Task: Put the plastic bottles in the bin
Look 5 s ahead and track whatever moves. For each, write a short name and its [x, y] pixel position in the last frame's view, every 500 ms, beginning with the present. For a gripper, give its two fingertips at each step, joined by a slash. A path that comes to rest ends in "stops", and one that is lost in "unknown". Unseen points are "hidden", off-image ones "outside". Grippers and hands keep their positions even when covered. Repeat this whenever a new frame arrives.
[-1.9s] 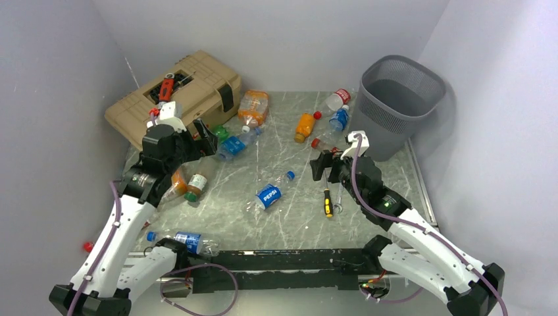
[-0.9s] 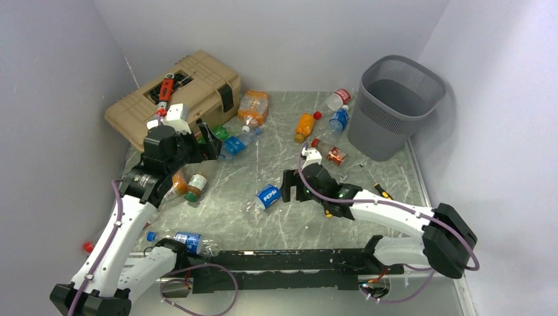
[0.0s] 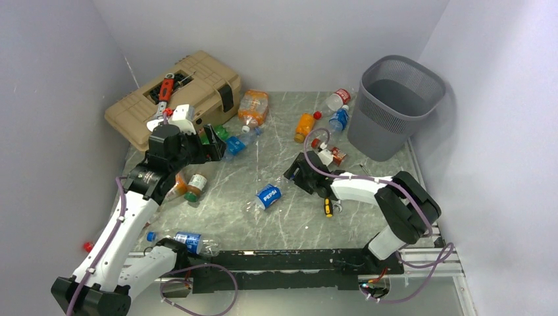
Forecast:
clear Pepsi bottle with blue cap: [269, 196] [268, 195] [278, 202] [277, 186] [270, 178] [259, 171] [256, 169] [254, 168] [253, 168] [257, 167] [366, 76]
robot's left gripper: [203, 146]/[227, 144] [203, 146]/[227, 145] [203, 145]/[227, 145] [233, 150]/[249, 158] [257, 165]/[264, 177] [261, 170]/[264, 179] [261, 172]/[264, 178] [259, 172]/[262, 180] [257, 169]/[261, 177] [251, 161]/[262, 178] [218, 146]/[240, 155]
robot's right gripper: [285, 174]/[299, 183] [282, 171]/[290, 176] [287, 173]/[294, 176] [281, 154]/[287, 153] [266, 145]/[271, 141] [264, 138]/[269, 134] [262, 132]/[280, 120] [255, 138]/[271, 134] [256, 141]/[263, 140] [263, 138]/[268, 137] [389, 55]/[400, 58]

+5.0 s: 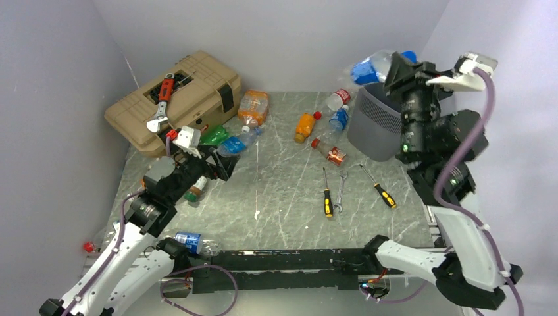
clear Pepsi bottle with blue cap: [376, 67] hidden [372, 103] hidden hidden hidden hidden hidden hidden hidden hidden
small clear bottle with wide red cap: [330, 152] [330, 152] [330, 152] [330, 152] [330, 152] hidden hidden hidden [319, 157] [315, 156] [302, 139]
robot's left gripper: [217, 146]/[239, 154] [205, 149]/[229, 152] [205, 150]/[230, 153] [205, 151]/[230, 154] [202, 153]/[228, 153] [204, 153]/[230, 155] [207, 152]/[232, 154] [209, 152]/[234, 155] [211, 153]/[236, 156] [211, 153]/[236, 156] [216, 151]/[240, 156]
robot's right gripper: [394, 52]/[405, 56] [411, 54]/[420, 59] [377, 73]/[398, 84] [367, 52]/[394, 63] [299, 133]/[323, 130] [317, 157]/[340, 156] [320, 153]/[343, 152] [316, 157]/[335, 156] [305, 161]/[322, 160] [306, 165]/[321, 164] [294, 146]/[308, 142]

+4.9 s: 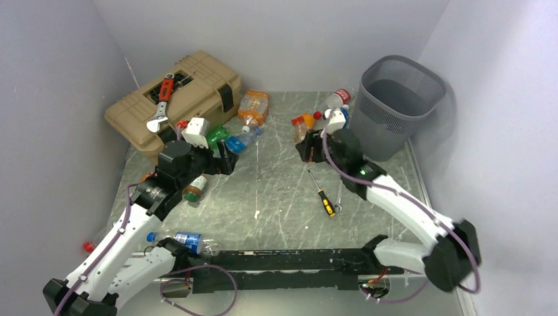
small clear bottle with wide red cap: [303, 139] [287, 144] [271, 149] [255, 150] [250, 153] [252, 155] [254, 155] [255, 155] [289, 138] [351, 106] [392, 87]
robot's left gripper: [214, 151]/[238, 155] [246, 159]/[257, 177] [255, 163]/[261, 183] [251, 160]/[260, 179] [253, 162]/[259, 176] [254, 166]/[259, 178] [255, 166]/[260, 179] [254, 166]/[260, 178] [245, 157]/[258, 175] [231, 152]/[250, 166] [205, 145]/[227, 162]
robot's right gripper: [298, 145]/[313, 142] [286, 158]/[293, 152] [262, 156]/[265, 150] [248, 158]/[252, 152] [243, 161]/[247, 156] [237, 156]/[250, 147] [244, 142]/[267, 129] [247, 146]/[256, 142] [287, 110]/[300, 107] [407, 34]/[420, 43] [407, 64]/[417, 71]

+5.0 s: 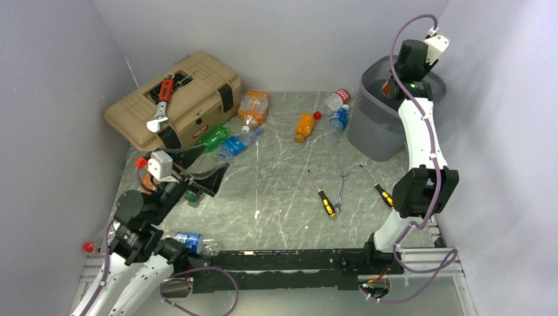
small clear bottle with wide red cap: [391, 88] [381, 97] hidden hidden hidden hidden hidden hidden hidden hidden hidden
clear bottle with green cap and white label: [200, 180] [200, 180] [200, 180] [200, 180] [200, 180] [200, 180] [200, 180] [205, 181] [218, 175] [237, 159] [239, 159]
robot's left gripper: [206, 145]/[228, 161] [215, 146]/[238, 156] [210, 151]/[235, 155] [204, 157]/[230, 159] [200, 160]/[227, 160] [200, 175]/[225, 179] [187, 171]/[212, 173] [198, 179]/[216, 182] [212, 171]/[227, 173] [238, 153]/[247, 156] [244, 152]/[247, 159]
robot's right gripper: [405, 66]/[415, 73] [392, 61]/[414, 78] [326, 54]/[356, 62] [308, 152]/[329, 157] [277, 196]/[299, 190] [274, 206]/[294, 199] [274, 209]/[294, 200] [272, 211]/[292, 202] [271, 207]/[291, 198] [258, 202]/[273, 189] [245, 196]/[260, 181]

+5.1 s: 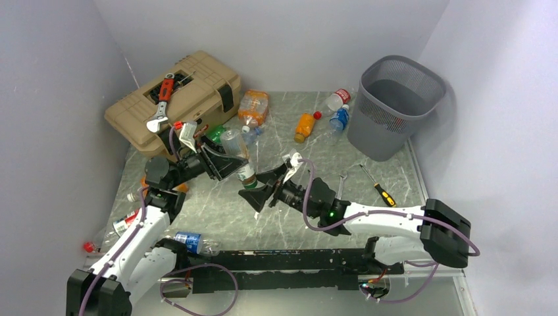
clear bottle with green cap and white label: [239, 159] [239, 159] [243, 158] [267, 165] [280, 179] [280, 180] [279, 178] [271, 159] [263, 153] [261, 160] [260, 162]
robot's left gripper: [244, 153]/[247, 160] [245, 154]/[247, 161] [237, 149]/[246, 161] [214, 134]/[236, 155] [251, 150]/[253, 181] [272, 169]/[271, 199] [269, 178]/[270, 191] [264, 159]/[267, 174] [256, 154]/[263, 169] [261, 157]/[267, 172] [263, 161]/[269, 176]
robot's right gripper: [239, 191]/[253, 176] [238, 185]/[245, 178] [250, 179]/[260, 170] [292, 180]/[300, 170] [311, 180]/[314, 173] [301, 173]/[303, 167] [299, 172]/[300, 165] [279, 190]/[295, 162] [288, 142]/[308, 128] [271, 136]/[284, 129] [262, 140]/[269, 136]

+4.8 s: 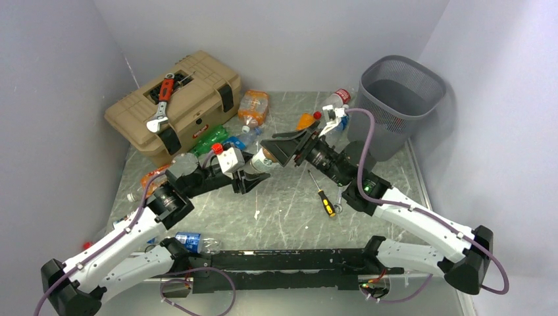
clear bottle with green cap and white label: [260, 161] [260, 162] [261, 162] [278, 145] [330, 104] [381, 81] [394, 86] hidden hidden hidden hidden
robot's left gripper: [264, 159]/[270, 173] [262, 161]/[269, 176] [260, 162]/[267, 176] [256, 154]/[271, 182] [251, 150]/[268, 178] [232, 138]/[256, 160] [228, 138]/[253, 157] [231, 140]/[255, 158] [232, 140]/[257, 156] [232, 140]/[254, 155] [235, 142]/[250, 157]
robot's right gripper: [262, 140]/[273, 134] [261, 140]/[268, 136] [261, 144]/[266, 140] [267, 143]/[274, 140] [370, 58]/[387, 59] [394, 47]/[407, 54] [416, 71]/[426, 79] [401, 61]/[423, 80] [338, 67]/[369, 77] [318, 157]/[341, 163] [317, 176]/[337, 181]

